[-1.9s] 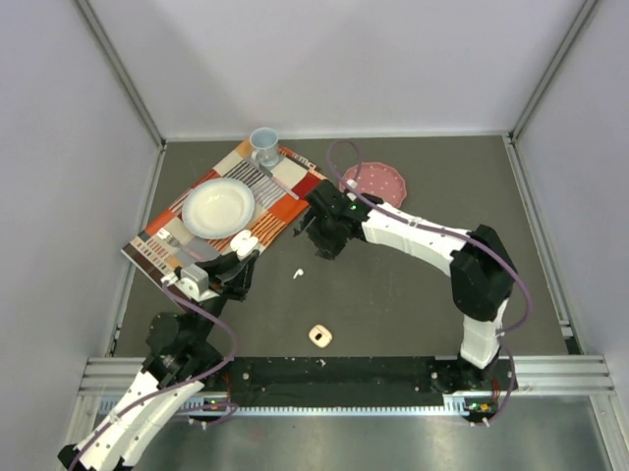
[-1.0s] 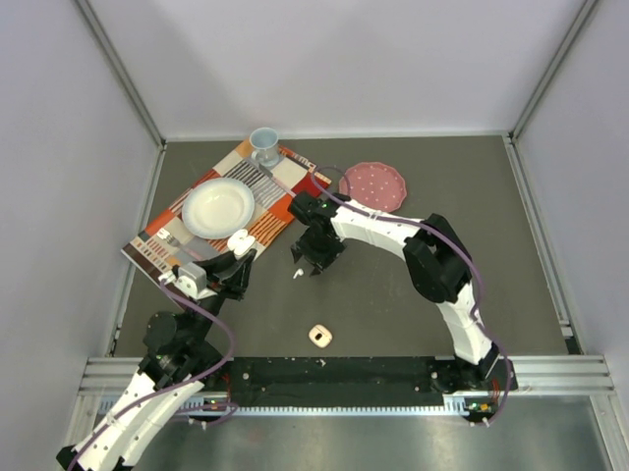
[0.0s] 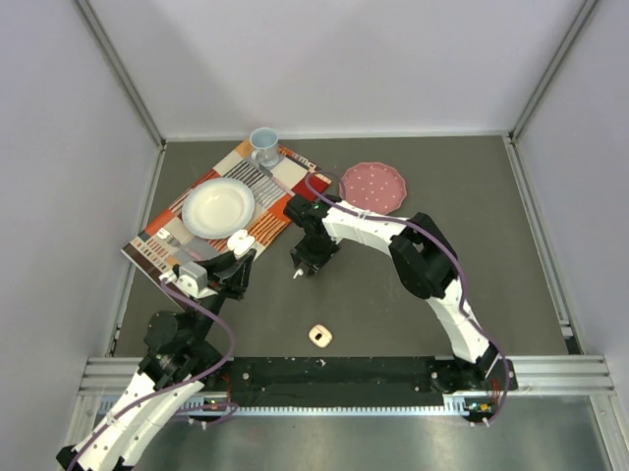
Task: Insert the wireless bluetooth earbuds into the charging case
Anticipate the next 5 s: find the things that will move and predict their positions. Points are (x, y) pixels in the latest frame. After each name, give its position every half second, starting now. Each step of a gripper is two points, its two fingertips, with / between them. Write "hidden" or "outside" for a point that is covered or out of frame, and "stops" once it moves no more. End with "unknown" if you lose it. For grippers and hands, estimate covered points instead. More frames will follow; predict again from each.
white earbud: (298, 274) (299, 275) (300, 275) (301, 274) (304, 257) (316, 240) (304, 244) (283, 254) hidden hidden hidden
white charging case: (241, 242) (241, 242) (241, 242) (241, 242) (242, 243) (258, 248) (268, 252) (275, 257) stops
robot's left gripper: (244, 244)/(253, 249) (244, 244)/(252, 248) (243, 244)/(252, 248) (243, 244)/(252, 248) (244, 245)/(253, 249) (258, 249)/(266, 255) (274, 255)/(281, 262) (279, 257)/(285, 266) stops
robot's right gripper: (299, 269)/(308, 277) (301, 272)/(307, 277) (302, 274)/(306, 276) (302, 273)/(305, 275) (307, 253)/(310, 254) (320, 237)/(323, 238) (321, 230)/(324, 229) (288, 251)/(291, 248) (274, 259)/(277, 256) stops

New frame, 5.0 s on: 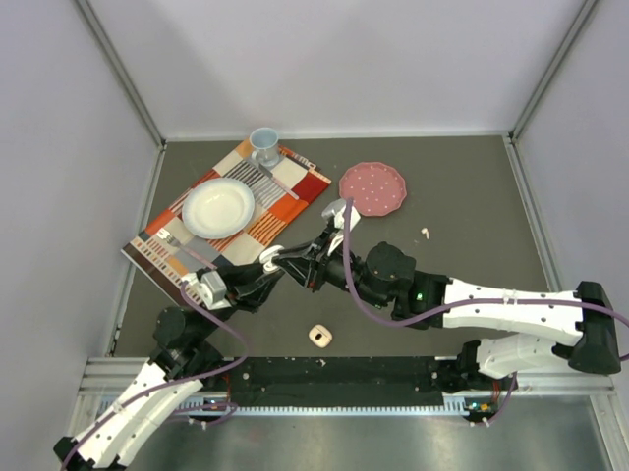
robot's right gripper: (275, 256)/(277, 254) (274, 257)/(277, 254) (269, 260)/(272, 258) (268, 260)/(270, 258) (268, 260)/(271, 257) (268, 261)/(270, 258) (266, 263)/(269, 260) (267, 263)/(270, 260) (267, 265)/(272, 260) (265, 263)/(273, 256) (265, 260)/(285, 238)

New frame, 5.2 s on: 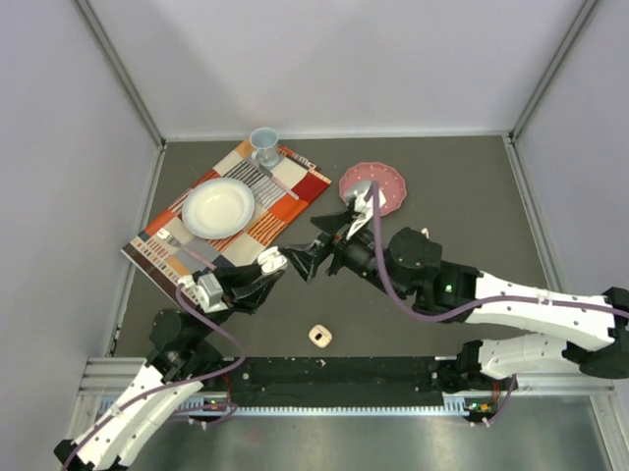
white charging case: (272, 260) (286, 259) (295, 263) (301, 270) (304, 272) (304, 272) (319, 259) (349, 249) (369, 248) (372, 252) (371, 256)
robot's left gripper: (276, 260)/(282, 269) (293, 242)/(299, 251) (300, 265)/(303, 276) (306, 269)/(309, 280) (308, 269)/(310, 280) (308, 269)/(310, 280) (315, 251)/(319, 260) (351, 248)/(355, 252) (369, 251)/(374, 251) (374, 252)/(380, 252) (372, 260)/(378, 259)
robot's right gripper: (280, 245)/(311, 219) (345, 199)/(381, 190) (326, 224)/(360, 216) (310, 237)/(343, 229) (301, 247)/(332, 237) (301, 256)/(330, 245) (352, 233)/(385, 234) (371, 227)/(404, 233) (393, 230)/(424, 238) (401, 228)/(431, 238) (401, 229)/(431, 239)

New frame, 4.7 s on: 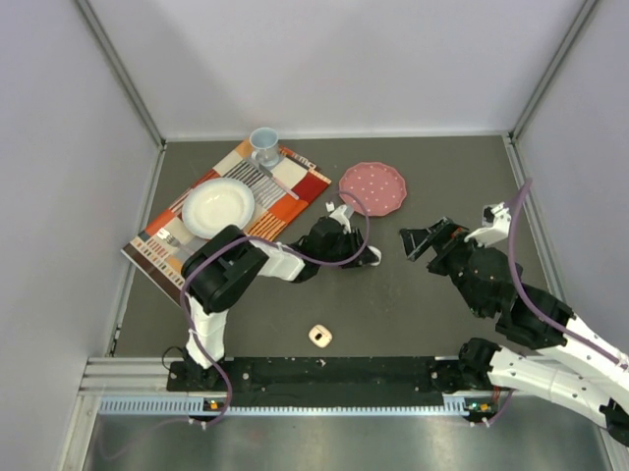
robot's left gripper: (372, 258)/(378, 258) (372, 260)/(378, 259) (368, 260)/(377, 259) (360, 258)/(371, 257) (336, 234)/(350, 235) (298, 236)/(324, 239) (255, 234)/(286, 231) (250, 237)/(282, 235) (245, 238)/(276, 234) stops
robot's right gripper: (402, 229)/(432, 238) (403, 229)/(432, 239) (403, 230)/(432, 240) (403, 230)/(431, 241) (398, 232)/(429, 241) (378, 251)/(415, 243) (354, 299)/(373, 268) (344, 334)/(346, 296) (304, 336)/(321, 303) (313, 341)/(334, 315) (316, 345)/(332, 325)

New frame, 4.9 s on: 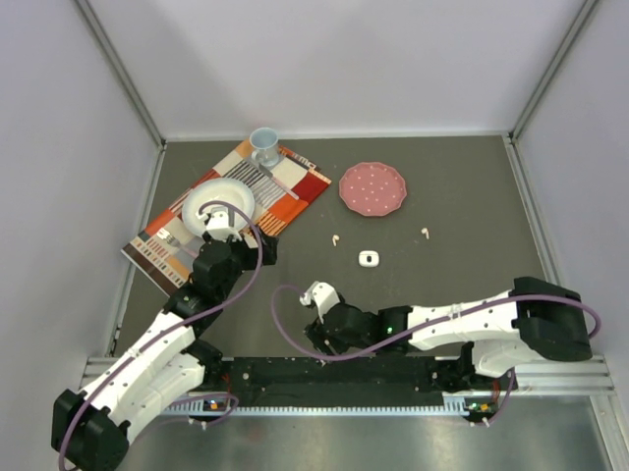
beige charging case: (320, 336) hidden hidden hidden hidden (332, 321) (332, 322) stops
robot's right gripper: (315, 344)/(331, 324) (317, 348)/(332, 330) (317, 345)/(329, 330) (318, 341)/(328, 329) (332, 332)/(346, 311) (334, 336)/(347, 309) (335, 340)/(345, 313) (329, 337)/(337, 315) (329, 330)/(340, 311) (330, 334)/(340, 313) (328, 333)/(334, 317)

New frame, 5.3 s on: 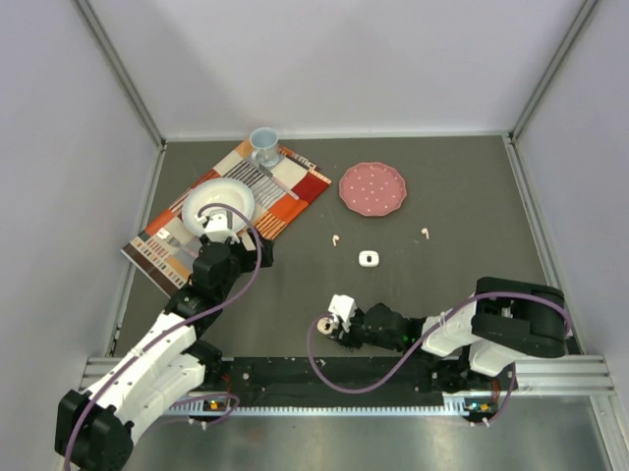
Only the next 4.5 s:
beige charging case: (327, 326) (327, 326) (327, 325) (327, 325) (327, 325) (326, 324) (325, 321) (323, 318) (323, 314) (323, 310)
robot's right gripper: (327, 332)/(333, 318) (326, 333)/(333, 314) (322, 333)/(329, 313) (326, 334)/(334, 313) (323, 332)/(329, 316) (326, 337)/(332, 316) (322, 341)/(325, 321) (323, 326)/(329, 311) (323, 318)/(336, 299) (327, 321)/(335, 301)

